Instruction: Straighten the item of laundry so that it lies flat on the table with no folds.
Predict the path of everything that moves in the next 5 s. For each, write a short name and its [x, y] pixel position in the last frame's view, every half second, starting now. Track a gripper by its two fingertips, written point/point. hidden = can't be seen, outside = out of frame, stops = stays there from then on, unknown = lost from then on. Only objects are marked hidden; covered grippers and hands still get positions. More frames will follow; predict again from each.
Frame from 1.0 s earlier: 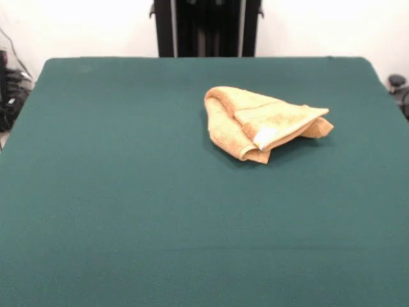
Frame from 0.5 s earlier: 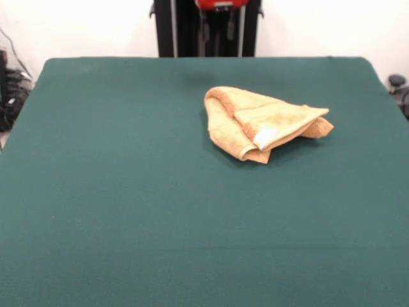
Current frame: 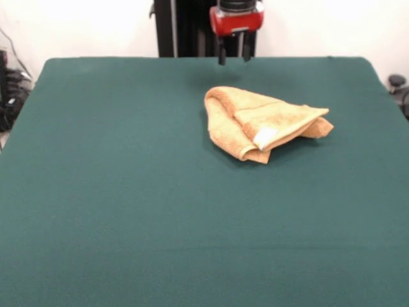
gripper: [243, 59]/[226, 61] [249, 66]/[231, 69] [252, 54]/[234, 57] [257, 29]/[239, 31] [255, 36]/[237, 38] [250, 43]/[233, 45] [247, 59]/[229, 60] [235, 58]/[214, 55] [239, 59]/[218, 58] [253, 61]/[234, 62] [255, 68]/[236, 70]

